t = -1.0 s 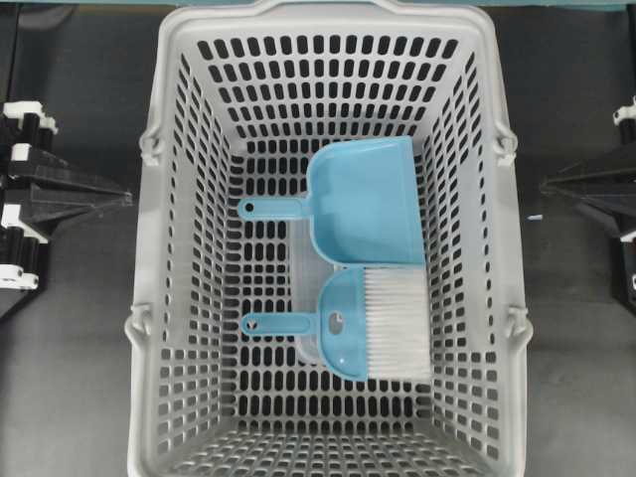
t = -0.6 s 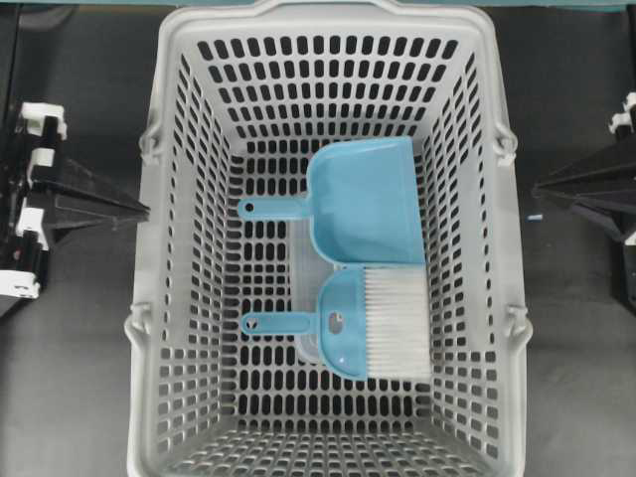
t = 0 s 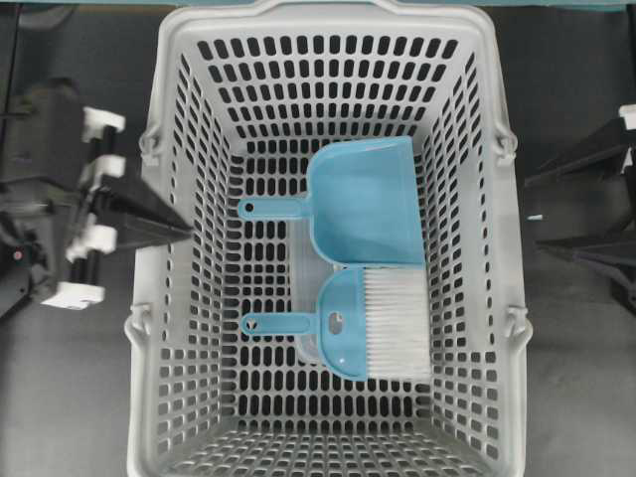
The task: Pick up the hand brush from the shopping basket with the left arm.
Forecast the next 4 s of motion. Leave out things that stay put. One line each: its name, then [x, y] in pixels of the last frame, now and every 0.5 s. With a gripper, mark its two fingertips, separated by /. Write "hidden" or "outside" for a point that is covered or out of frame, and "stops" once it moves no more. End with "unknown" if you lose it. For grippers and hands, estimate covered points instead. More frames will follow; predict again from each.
blue hand brush: [356, 324] [356, 324] [356, 324] [356, 324] [356, 324] [354, 321] [353, 327] [355, 296] [352, 281]
robot's left gripper: [196, 225]/[194, 244] [252, 219]/[251, 298] [272, 263]/[269, 338] [288, 279]/[285, 349] [282, 284]/[279, 350] [281, 305]/[280, 331] [279, 308]/[276, 334] [298, 272]/[293, 305] [305, 239]/[301, 274]
robot's right gripper: [554, 261]/[543, 178] [553, 262]/[541, 182] [554, 259]/[542, 177] [565, 258]/[553, 178] [574, 258]/[561, 179] [573, 259]/[560, 181] [573, 262]/[560, 185] [581, 261]/[568, 183] [580, 262]/[567, 185]

